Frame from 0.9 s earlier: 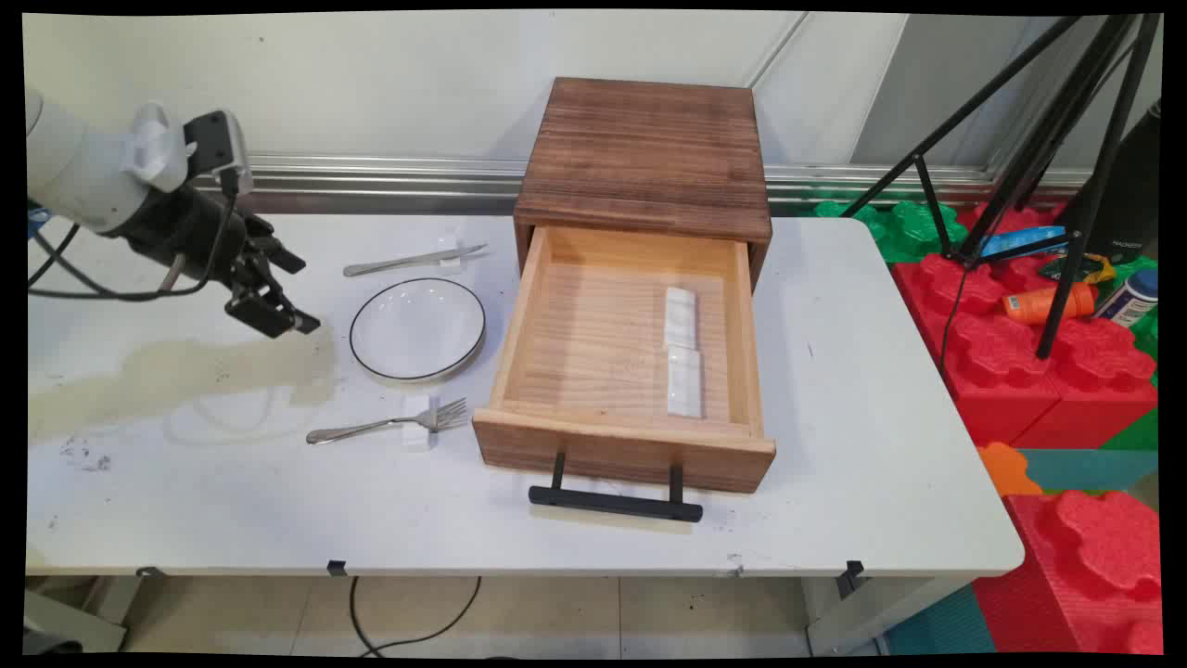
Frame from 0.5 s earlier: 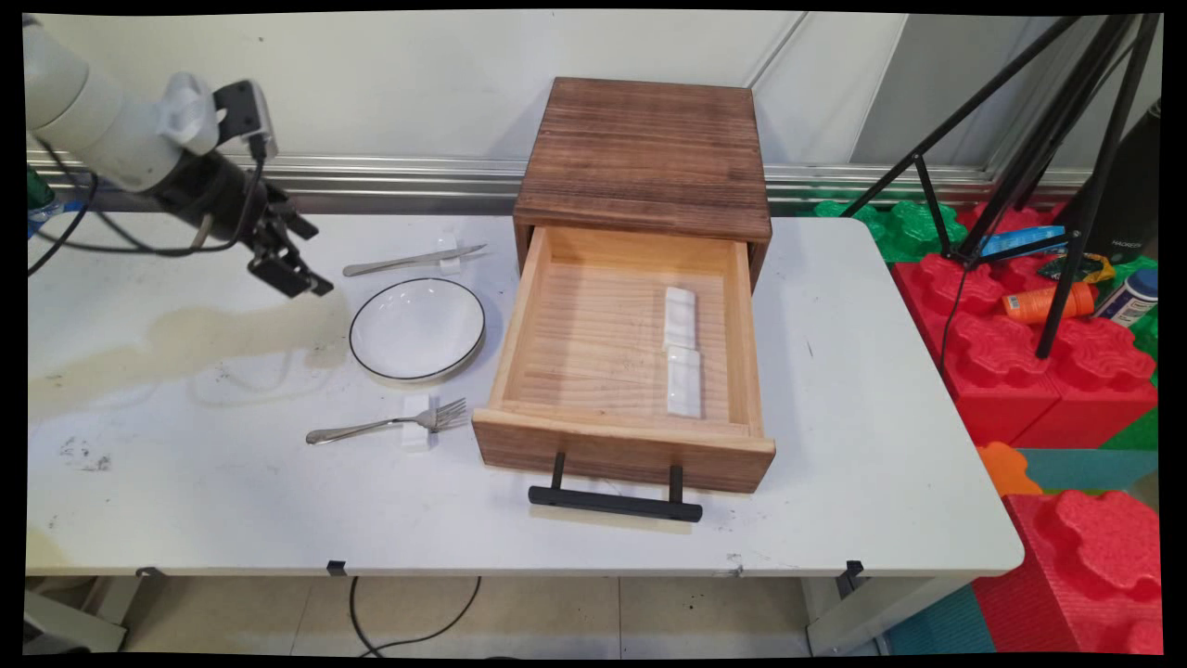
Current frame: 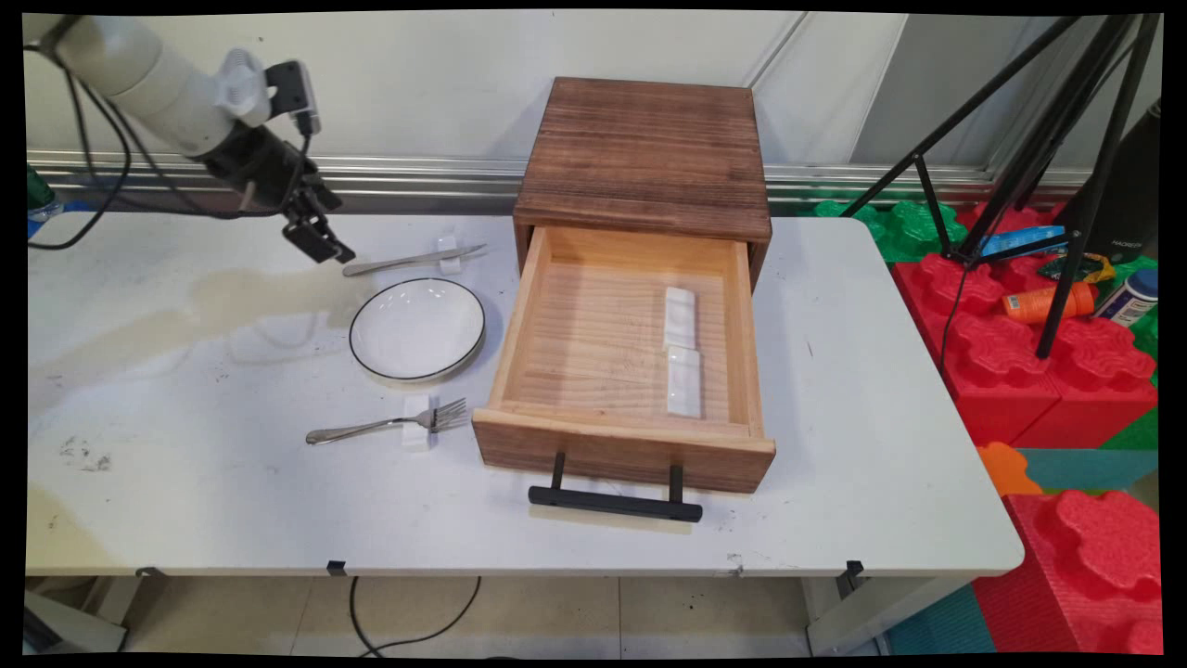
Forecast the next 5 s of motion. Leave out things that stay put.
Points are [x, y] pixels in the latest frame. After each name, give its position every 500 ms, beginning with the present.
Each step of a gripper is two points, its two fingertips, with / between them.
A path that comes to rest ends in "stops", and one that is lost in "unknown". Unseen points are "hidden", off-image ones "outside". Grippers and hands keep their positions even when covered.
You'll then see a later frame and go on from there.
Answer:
silver table knife: [414, 260] [414, 260] [414, 260] [414, 260] [414, 260] [414, 260] [412, 257] [404, 236] [391, 202] [408, 173] [467, 155]
black robot gripper: [351, 256]/[339, 204] [380, 247]/[374, 197] [399, 256]/[401, 208] [409, 264]/[413, 219] [415, 269]/[421, 231] [418, 268]/[422, 247] [418, 263]/[420, 254] [411, 241]/[413, 232] [403, 208]/[404, 199] [415, 179]/[417, 170] [471, 162]/[473, 151]

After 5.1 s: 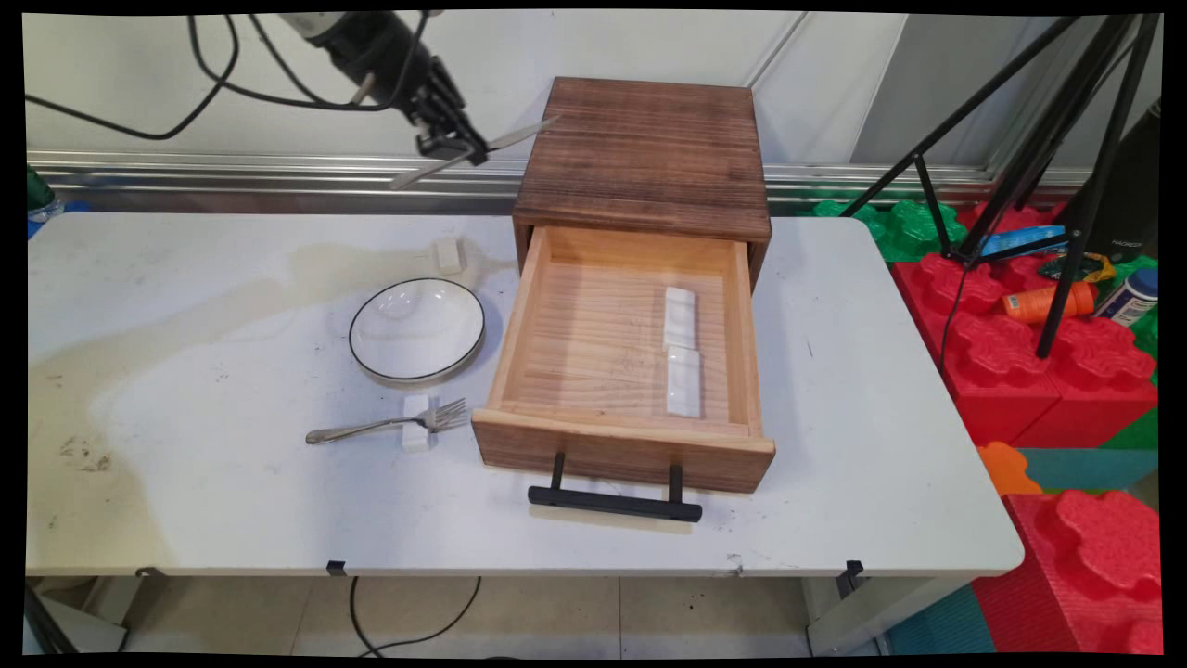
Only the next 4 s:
silver table knife: [475, 152] [555, 159] [625, 180] [643, 219] [644, 254] [642, 282] [642, 302] [642, 312] [642, 317]
black robot gripper: [478, 160]/[480, 148] [557, 167]/[559, 156] [627, 189]/[629, 178] [645, 226]/[647, 215] [646, 261]/[647, 250] [642, 287]/[644, 278] [646, 309]/[648, 298] [649, 321]/[652, 306] [649, 332]/[653, 304]

